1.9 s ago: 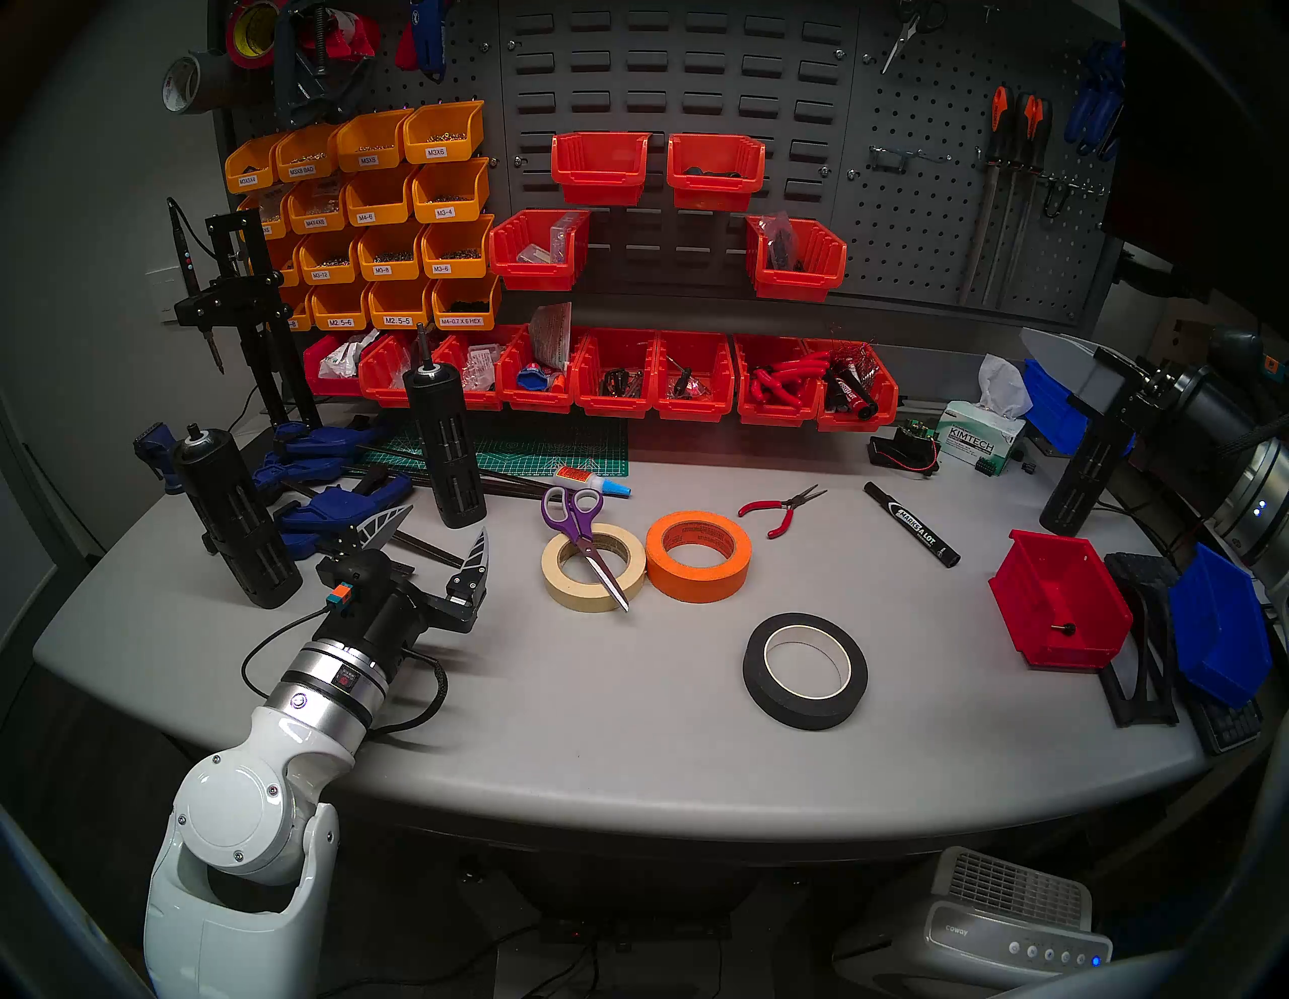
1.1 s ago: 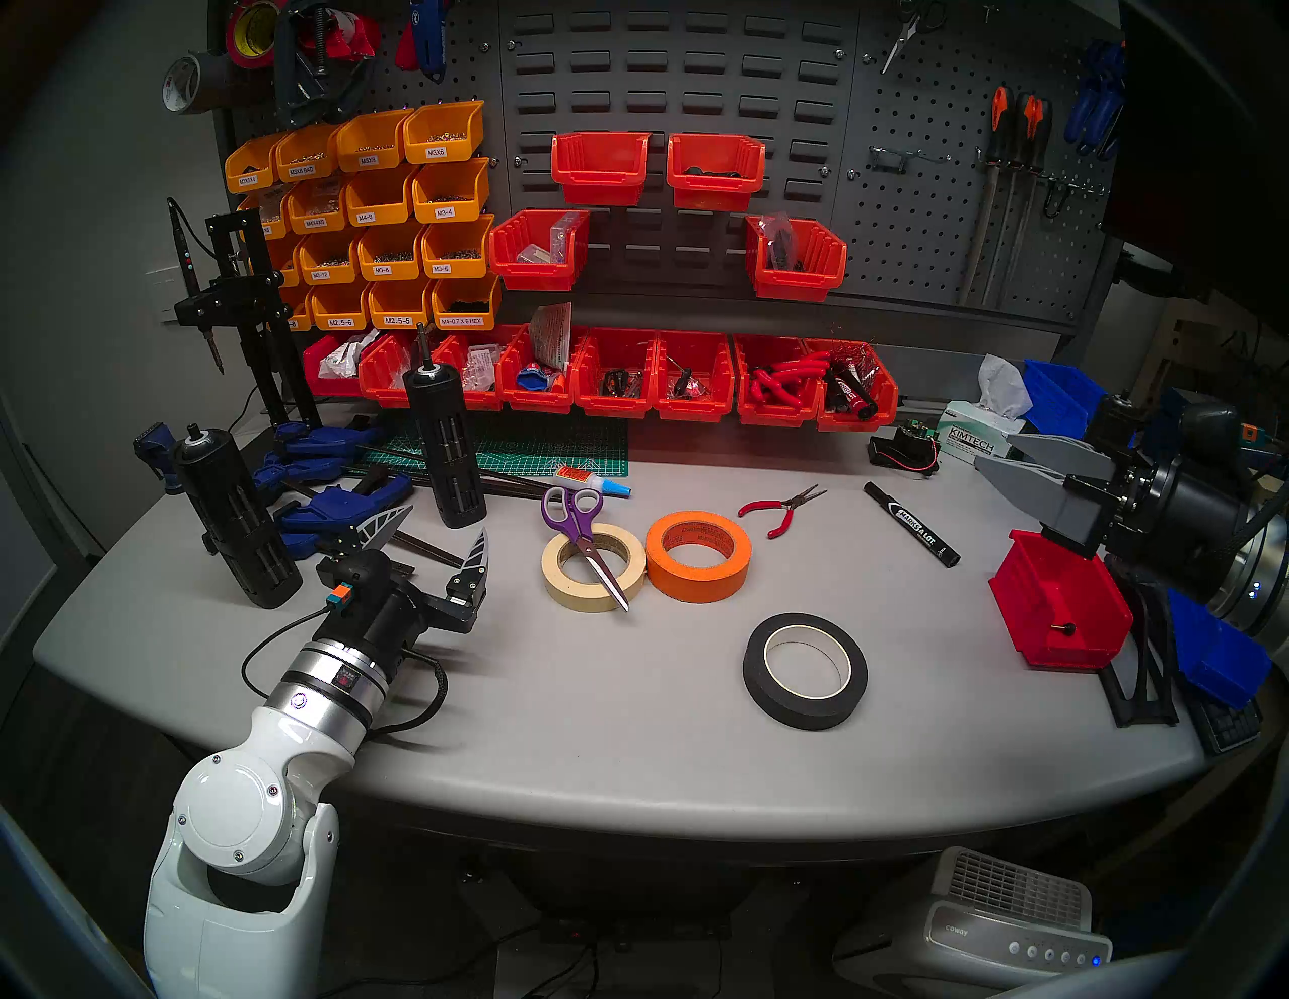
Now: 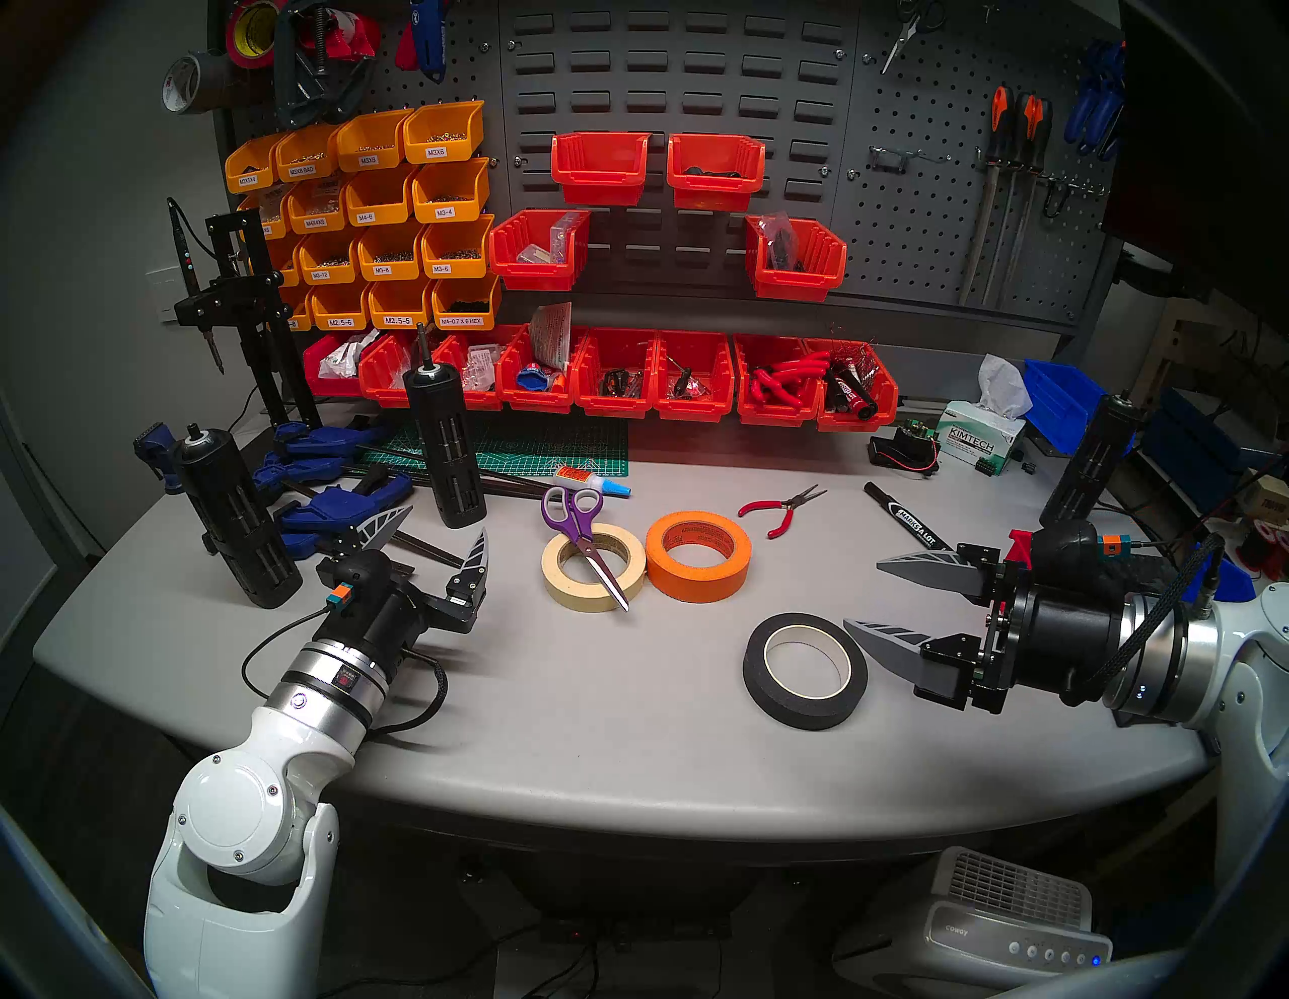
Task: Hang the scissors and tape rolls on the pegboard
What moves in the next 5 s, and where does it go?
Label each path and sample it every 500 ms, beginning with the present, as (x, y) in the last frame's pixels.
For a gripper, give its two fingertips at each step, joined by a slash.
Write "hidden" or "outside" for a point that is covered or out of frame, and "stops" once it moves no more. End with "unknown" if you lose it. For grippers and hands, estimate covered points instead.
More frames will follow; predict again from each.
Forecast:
robot's right gripper: (927, 580)/(903, 638) (915, 602)/(890, 662) (907, 623)/(877, 677) (895, 614)/(864, 666) (888, 610)/(859, 661) (877, 608)/(847, 660) (882, 604)/(854, 654) (866, 614)/(840, 667) (865, 601)/(837, 654) stops

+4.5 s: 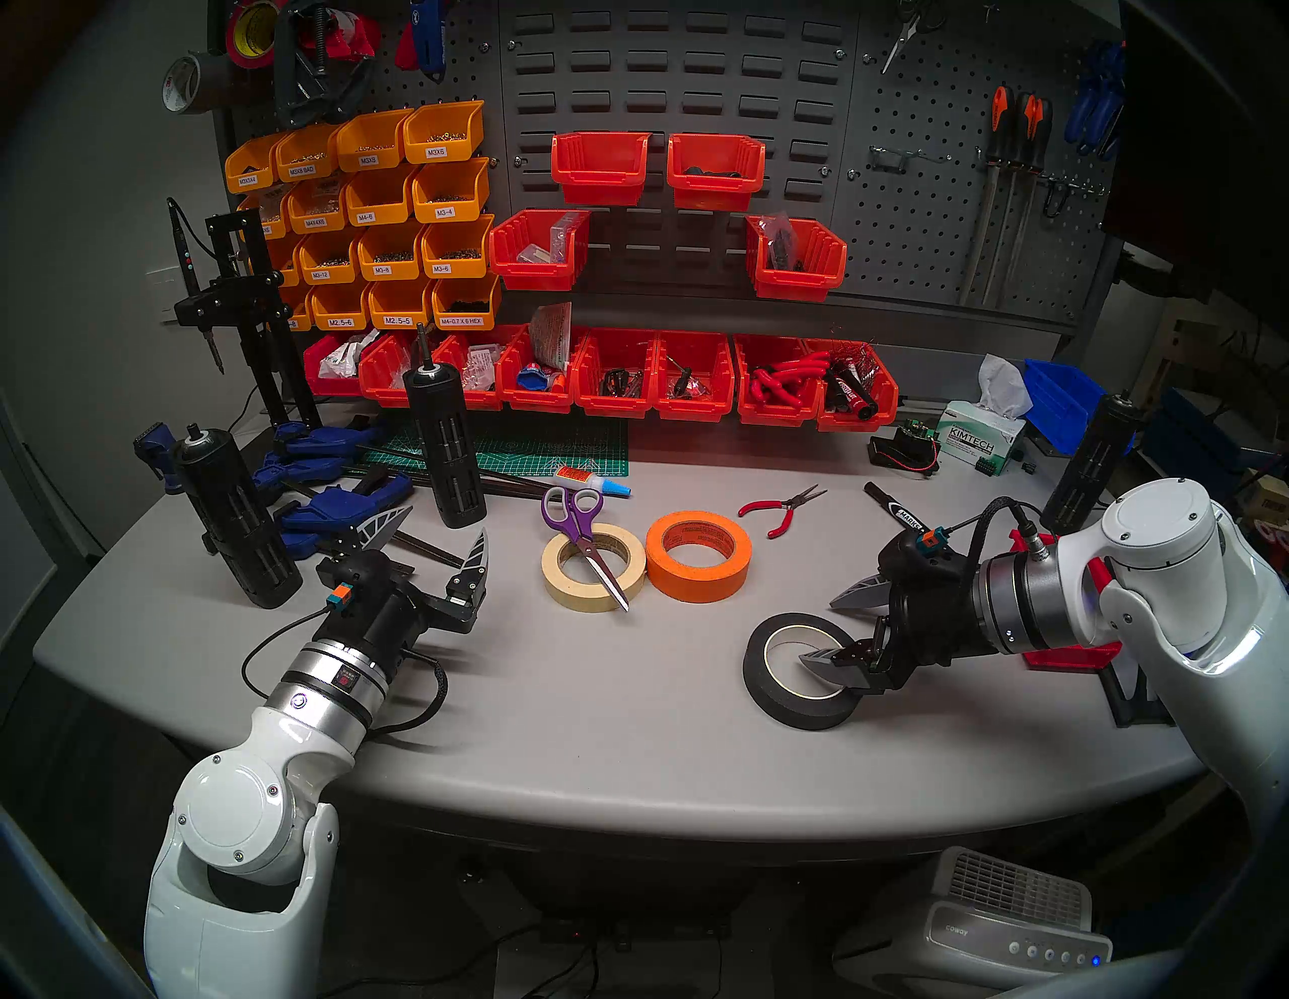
black tape roll: (806, 671) (806, 671) (806, 671) (808, 636) (811, 602) (837, 512) (881, 396) (914, 312) (939, 245) (949, 198) (952, 170)
robot's right gripper: (864, 605)/(837, 657) (859, 605)/(834, 658) (843, 608)/(823, 651) (835, 614)/(831, 622) (843, 573)/(840, 578) (889, 461)/(886, 465) (952, 353)/(947, 355) (993, 276)/(988, 277) (1015, 231)/(1009, 231) (1019, 194)/(1014, 193) (1018, 171)/(1013, 169)

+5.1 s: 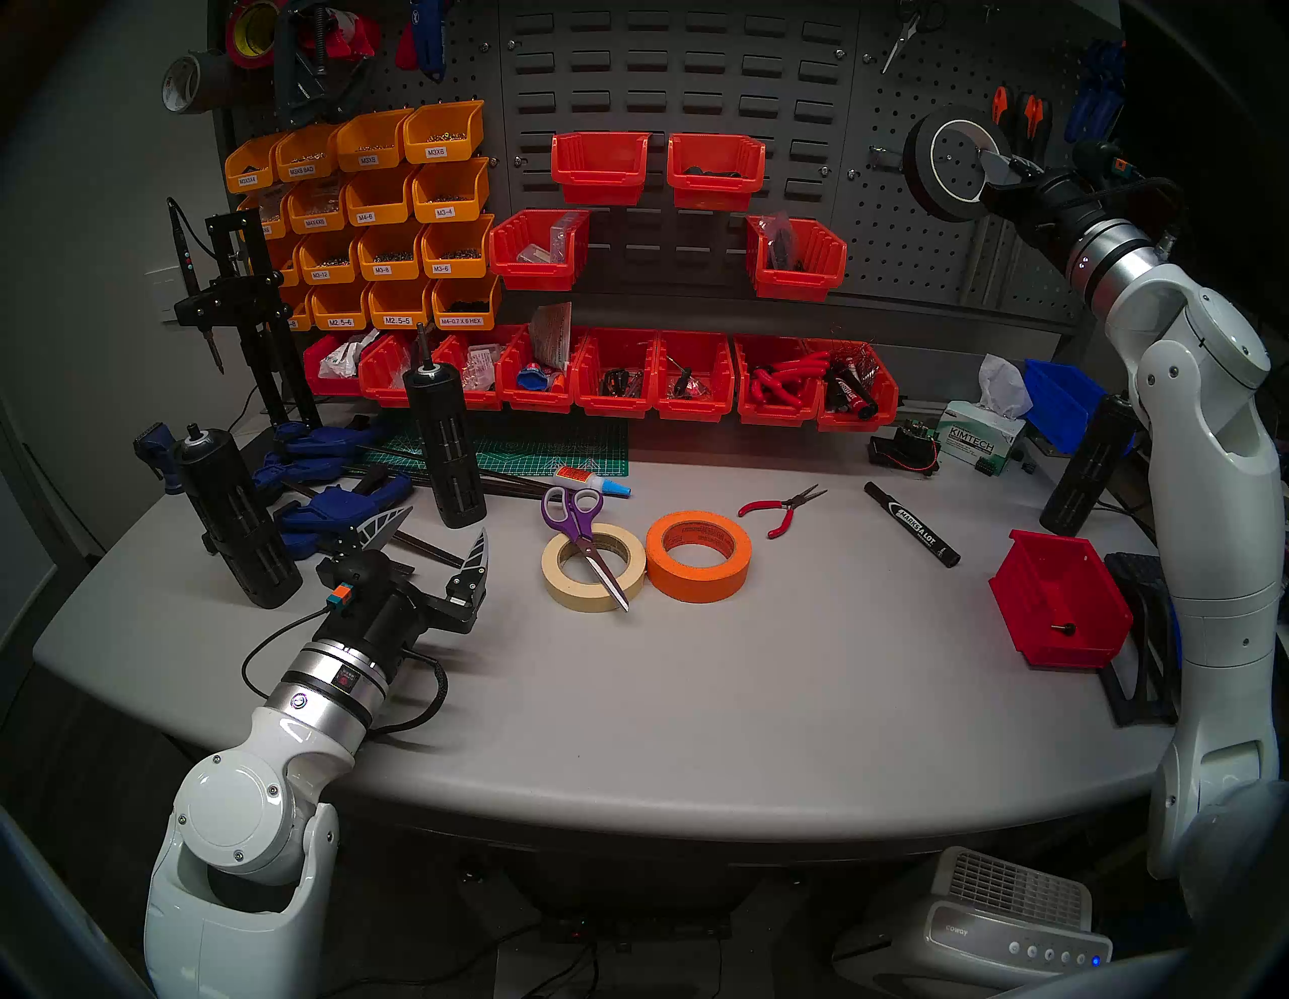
black tape roll: (953, 165) (948, 159) (941, 156) (935, 152) (931, 148) (932, 159) (935, 173) stops
robot's right gripper: (1017, 170)/(1012, 169) (1010, 163)/(1005, 162) (1000, 157)/(995, 156) (989, 155)/(984, 154) (987, 145)/(983, 145) (985, 159)/(980, 159) (988, 171)/(983, 171) (981, 181)/(977, 181) (983, 186)/(976, 186) stops

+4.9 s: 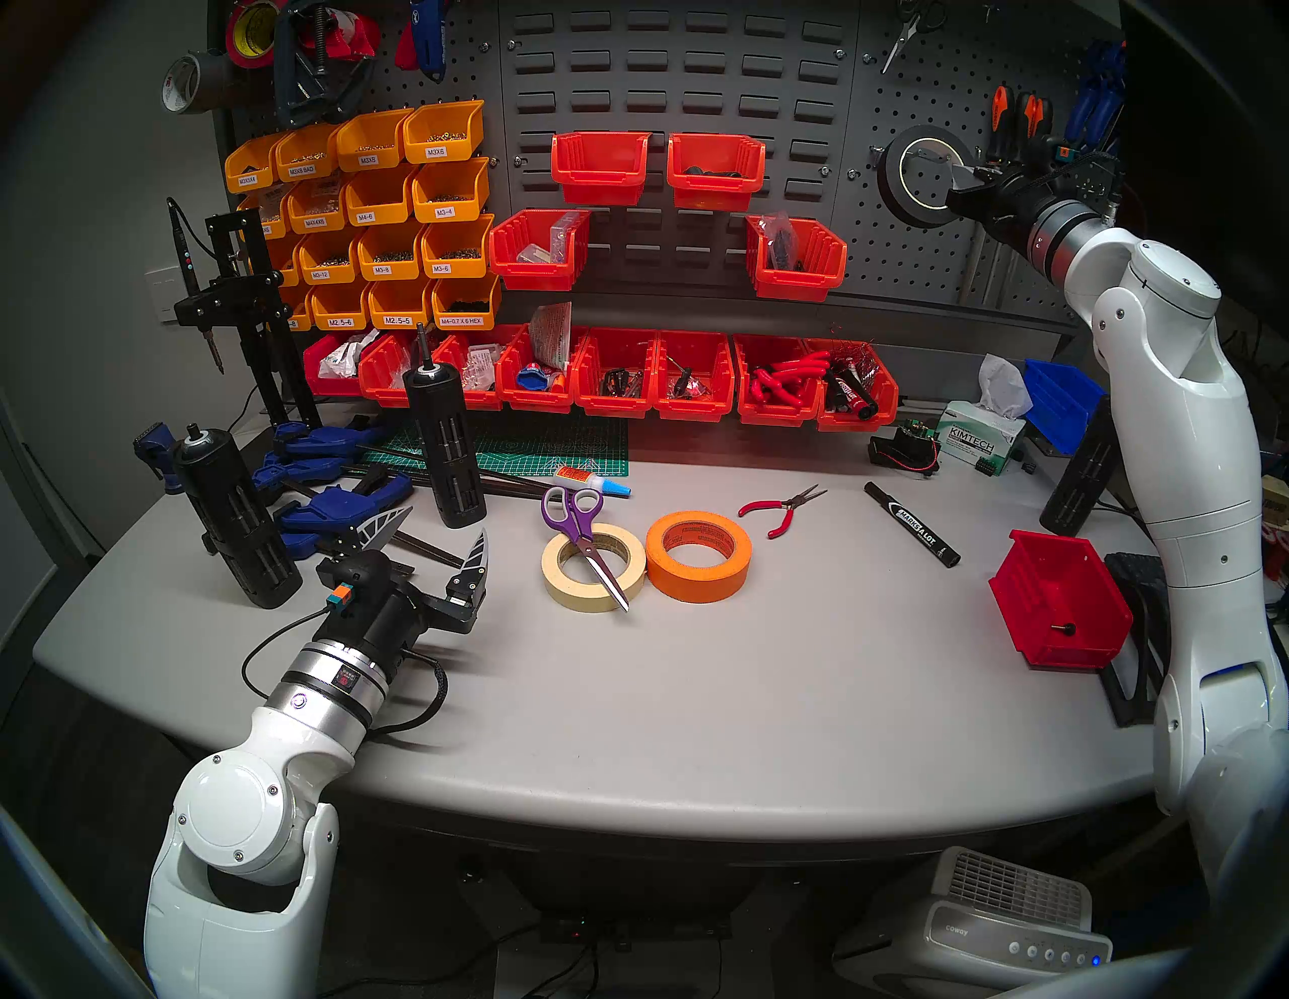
robot's right gripper: (994, 180)/(972, 179) (976, 180)/(973, 180) (964, 181)/(961, 181) (973, 175)/(949, 174) (985, 171)/(945, 170) (1014, 180)/(958, 180) (1035, 181)/(982, 182) (1054, 201)/(1005, 205) (1053, 261)/(1013, 272) (1024, 343)/(990, 371) (952, 405)/(922, 442)

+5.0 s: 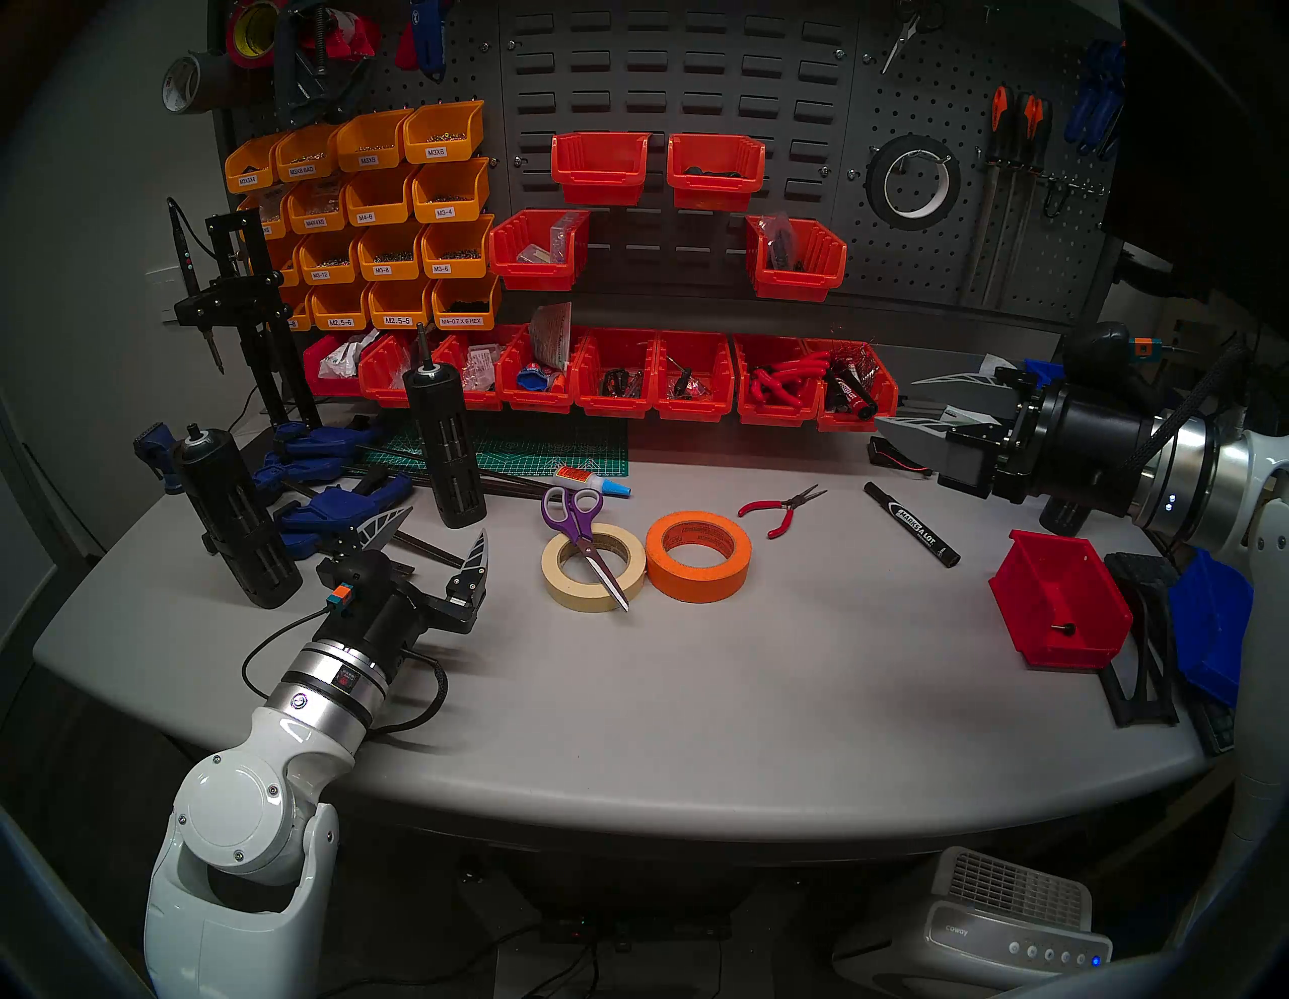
robot's right gripper: (952, 405)/(922, 442) (906, 445)/(876, 484) (873, 479)/(843, 516) (831, 493)/(802, 531) (813, 507)/(784, 545) (804, 528)/(778, 564) (795, 528)/(770, 561) (783, 520)/(756, 547) (772, 520)/(745, 545) (764, 518)/(738, 542) (763, 524)/(738, 546)

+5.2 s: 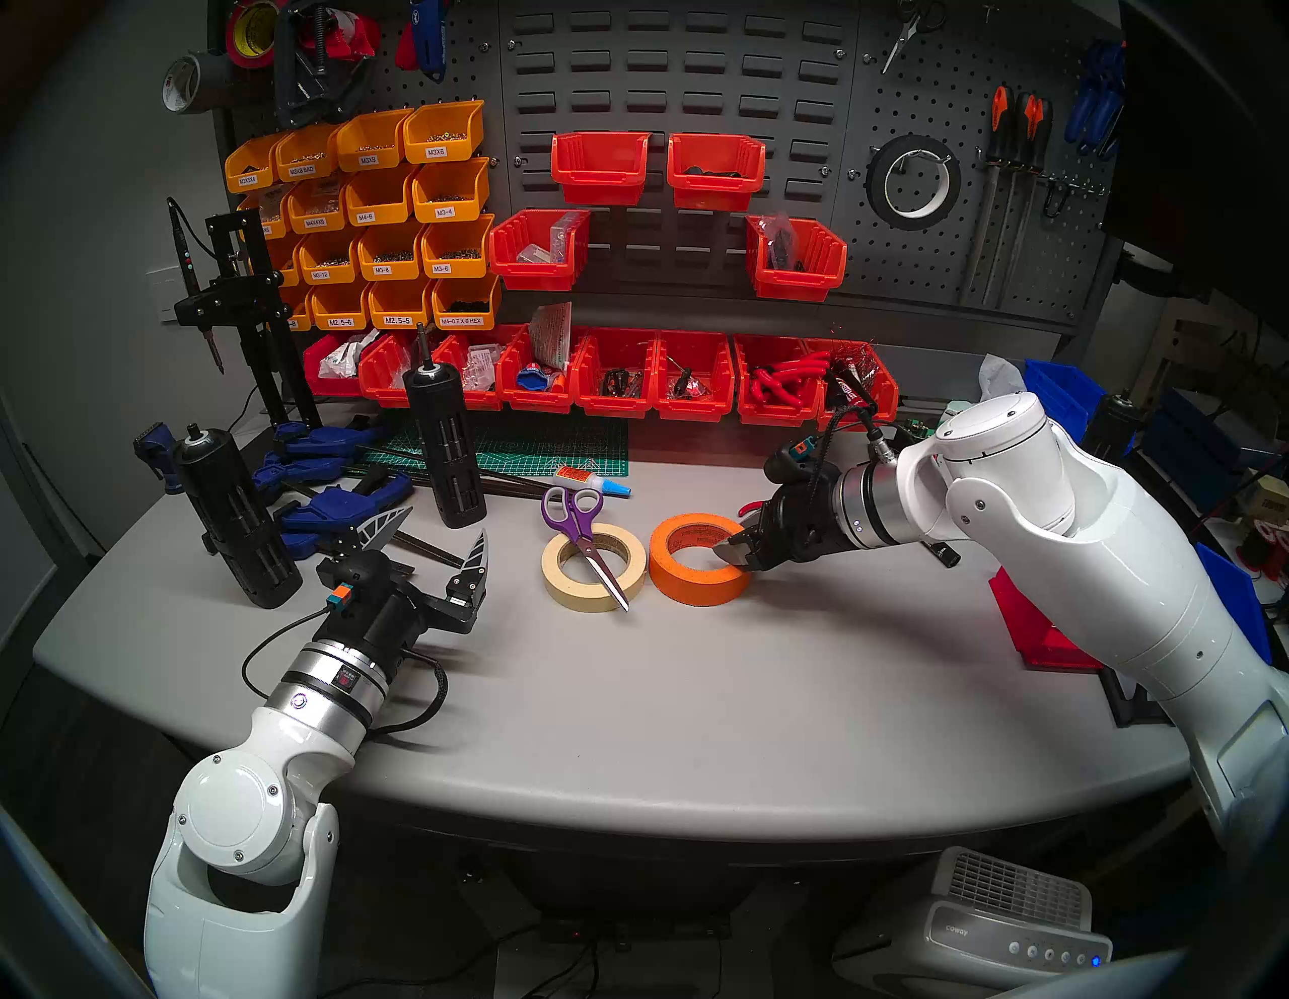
orange tape roll: (701, 558) (701, 558) (707, 562) (714, 565) (726, 550) (759, 460) (796, 363) (848, 248) (893, 183) (924, 143) (943, 143)
robot's right gripper: (760, 524)/(736, 546) (753, 524)/(730, 546) (739, 523)/(728, 533) (738, 529)/(735, 533) (778, 506)/(775, 509) (816, 422)/(814, 425) (877, 304)/(874, 306) (933, 214)/(929, 215) (980, 167)/(976, 167) (1007, 140)/(1003, 140) (1041, 157)/(1037, 156)

